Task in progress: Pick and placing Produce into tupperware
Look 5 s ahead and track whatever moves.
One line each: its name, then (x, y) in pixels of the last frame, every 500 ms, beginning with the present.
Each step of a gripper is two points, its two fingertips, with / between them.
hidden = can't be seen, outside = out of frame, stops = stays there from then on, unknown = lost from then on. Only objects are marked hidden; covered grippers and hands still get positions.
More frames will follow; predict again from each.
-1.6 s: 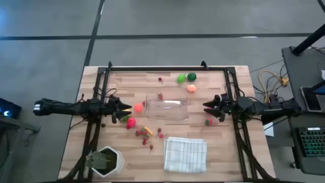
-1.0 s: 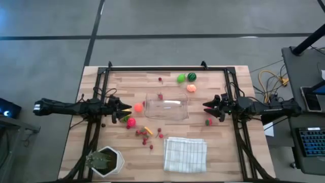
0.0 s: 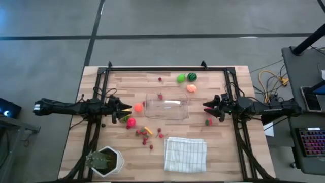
robot's left gripper: (132, 108)/(132, 113) (132, 108)/(132, 113) (132, 108)/(132, 113) (132, 108)/(132, 113) (132, 108)/(132, 113) (132, 108)/(132, 113) (132, 104)/(132, 109) (129, 99)/(129, 106) (129, 97)/(129, 104) (130, 99)/(129, 104) (131, 100)/(130, 106)
robot's right gripper: (204, 109)/(203, 104) (204, 109)/(203, 104) (204, 109)/(203, 104) (211, 87)/(214, 85) (215, 82)/(214, 84) (207, 90)/(209, 88) (231, 81)/(234, 74) (228, 57)/(237, 56) (213, 68)/(220, 66) (200, 73)/(205, 70) (215, 84)/(222, 83)

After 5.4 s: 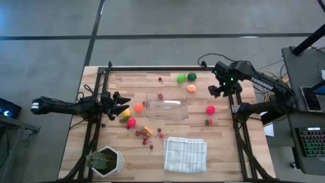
red toy apple: (210, 110) (210, 110) (210, 110) (210, 110) (210, 110) (210, 110) (210, 110) (208, 107) (196, 93) (173, 111) (158, 109)
robot's left gripper: (132, 102)/(132, 107) (134, 103)/(133, 108) (134, 103)/(134, 108) (135, 104)/(135, 109) (135, 105)/(135, 110) (135, 105)/(135, 110) (135, 105)/(135, 110) (135, 105)/(135, 110) (135, 105)/(135, 110) (135, 105)/(135, 108) (134, 98)/(135, 101)
robot's right gripper: (214, 99)/(222, 98) (214, 101)/(221, 101) (209, 104)/(216, 103) (208, 110)/(217, 106) (209, 114)/(214, 106) (208, 115)/(213, 106) (208, 115)/(213, 108) (206, 115)/(210, 109) (186, 102)/(191, 97) (175, 109)/(181, 102) (187, 83)/(196, 74)

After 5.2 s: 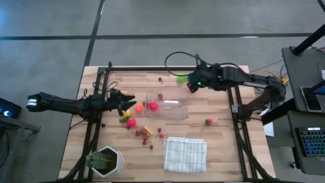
yellow toy pineapple: (126, 114) (126, 114) (126, 114) (126, 114) (126, 114) (126, 114) (127, 115) (128, 114) (138, 101) (150, 100) (155, 108)
robot's left gripper: (135, 98)/(137, 103) (126, 108)/(131, 110) (126, 111)/(131, 112) (122, 112)/(128, 112) (122, 112)/(129, 112) (123, 113)/(132, 114) (123, 114)/(132, 115) (125, 114)/(131, 114) (141, 95)/(145, 99) (154, 95)/(156, 100) (157, 107)/(158, 112)
robot's right gripper: (192, 80)/(203, 72) (199, 80)/(211, 76) (200, 84)/(212, 80) (196, 79)/(207, 75) (197, 75)/(208, 71) (196, 74)/(207, 70) (196, 75)/(207, 70) (196, 75)/(207, 71) (196, 75)/(206, 71) (195, 78)/(205, 73) (196, 81)/(206, 76)

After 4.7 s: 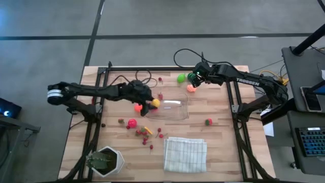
yellow toy pineapple: (154, 104) (156, 110) (160, 116) (164, 116) stops
robot's left gripper: (157, 103)/(157, 108) (157, 107)/(157, 112) (156, 102)/(158, 110) (137, 95)/(144, 99) (116, 105)/(125, 109) (104, 111)/(108, 120) (106, 113)/(110, 122) (110, 112)/(118, 119) (110, 110)/(118, 117) stops
robot's right gripper: (196, 79)/(207, 75) (197, 81)/(207, 76) (197, 81)/(207, 76) (185, 81)/(192, 75) (185, 72)/(193, 68) (183, 75)/(190, 70) (184, 75)/(192, 69) (190, 79)/(198, 75) (188, 79)/(197, 76) stops

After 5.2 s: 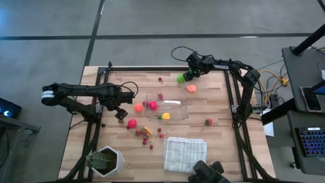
striped green toy watermelon: (191, 74) (191, 74) (191, 74) (192, 73) (192, 73) (193, 73) (193, 73) (194, 73) (190, 76) (180, 84) (173, 105)
robot's left gripper: (111, 108)/(118, 115) (111, 107)/(119, 114) (111, 108)/(118, 116) (113, 108)/(120, 116) (113, 108)/(120, 116) (115, 108)/(122, 115) stops
robot's right gripper: (188, 78)/(195, 75) (191, 79)/(197, 77) (187, 75)/(195, 73) (186, 74)/(196, 74) (187, 71)/(197, 72) (187, 71)/(197, 72) (188, 73)/(198, 73) (190, 73)/(198, 74) (188, 72)/(195, 72) (176, 88)/(182, 85) (172, 100)/(180, 96)

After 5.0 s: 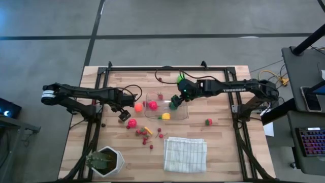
striped green toy watermelon: (173, 105) (171, 111) (175, 109) stops
robot's left gripper: (117, 107)/(123, 114) (118, 105)/(124, 113) (124, 108)/(133, 112) (143, 107)/(151, 105) (151, 105)/(157, 100) (168, 93)/(169, 86) (175, 93)/(174, 86) (174, 92)/(174, 87) (175, 86)/(174, 81) stops
robot's right gripper: (172, 100)/(180, 96) (168, 96)/(177, 91) (184, 91)/(193, 83) (197, 83)/(204, 72) (206, 83)/(213, 72) (213, 86)/(219, 74) stops

